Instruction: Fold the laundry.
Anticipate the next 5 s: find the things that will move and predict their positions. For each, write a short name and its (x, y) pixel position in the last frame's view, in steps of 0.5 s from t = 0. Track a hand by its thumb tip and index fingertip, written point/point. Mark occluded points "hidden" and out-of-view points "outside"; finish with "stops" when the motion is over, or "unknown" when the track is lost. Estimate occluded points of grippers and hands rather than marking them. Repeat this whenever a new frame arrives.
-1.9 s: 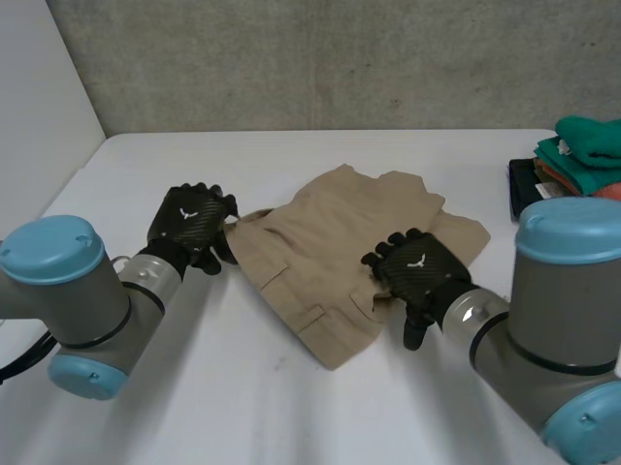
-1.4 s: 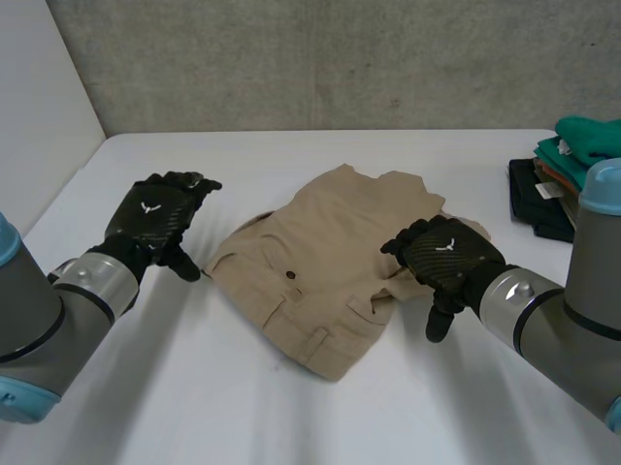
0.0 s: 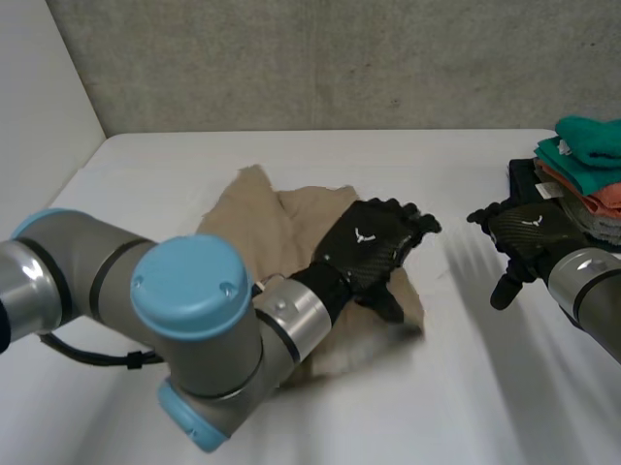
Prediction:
khaki shorts: (301, 283) (299, 278) (296, 274) (323, 251) (328, 253) (323, 243) (317, 230) (310, 165) (302, 198) (297, 225) (300, 227)
left robot hand: (398, 318)/(438, 229) (310, 270)/(341, 208) (223, 223)/(244, 188) (240, 275)/(259, 220) (178, 266)/(206, 191) (164, 231)/(187, 169) (170, 197)/(185, 155) (163, 99)/(171, 73) (172, 197)/(186, 152) (179, 281)/(198, 226) (178, 304)/(196, 268)
right robot hand: (498, 304)/(470, 219) (463, 289)/(441, 225) (428, 274)/(413, 231) (424, 177)/(402, 111) (425, 264)/(401, 176) (431, 250)/(410, 177) (435, 201)/(418, 151) (444, 97)/(434, 58) (428, 189)/(414, 155) (415, 266)/(398, 234) (416, 277)/(397, 239)

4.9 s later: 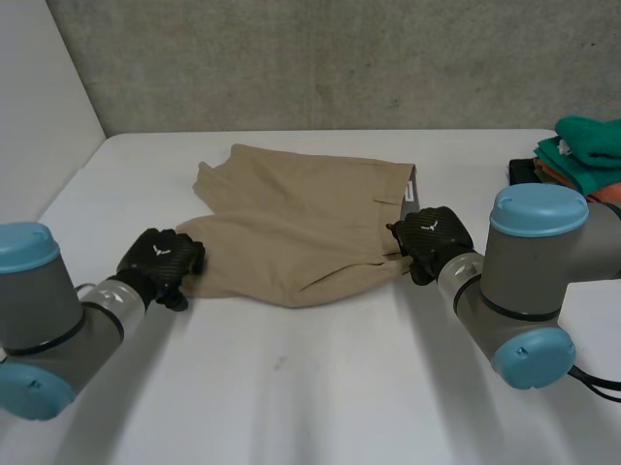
khaki shorts: (299, 227) (304, 230) (311, 235) (319, 241) (308, 221) (283, 181) (226, 151) (196, 218) (233, 233) (292, 208) (299, 311)
left robot hand: (181, 305)/(199, 268) (168, 300)/(187, 266) (174, 297)/(190, 268) (185, 296)/(198, 272) (175, 223)/(188, 203) (148, 94)/(162, 77) outside (211, 180)/(222, 151) (212, 222)/(219, 192) (165, 179)/(160, 150) (151, 191)/(153, 169)
right robot hand: (415, 276)/(396, 237) (419, 280)/(399, 245) (425, 284)/(405, 251) (432, 287)/(412, 256) (444, 219)/(430, 188) (462, 95)/(456, 63) outside (364, 207)/(336, 123) (317, 245)/(283, 181) (352, 181)/(337, 138) (320, 358)/(280, 282)

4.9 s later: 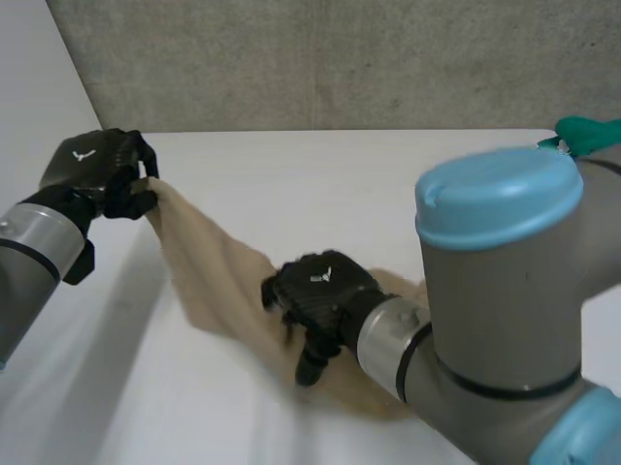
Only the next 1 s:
khaki shorts: (296, 310) (315, 315) (306, 298)
left robot hand: (152, 199)/(153, 177) (144, 148)/(148, 124) (163, 128)/(172, 105)
right robot hand: (305, 380)/(268, 303) (400, 244)/(345, 171) (318, 232)/(290, 201)

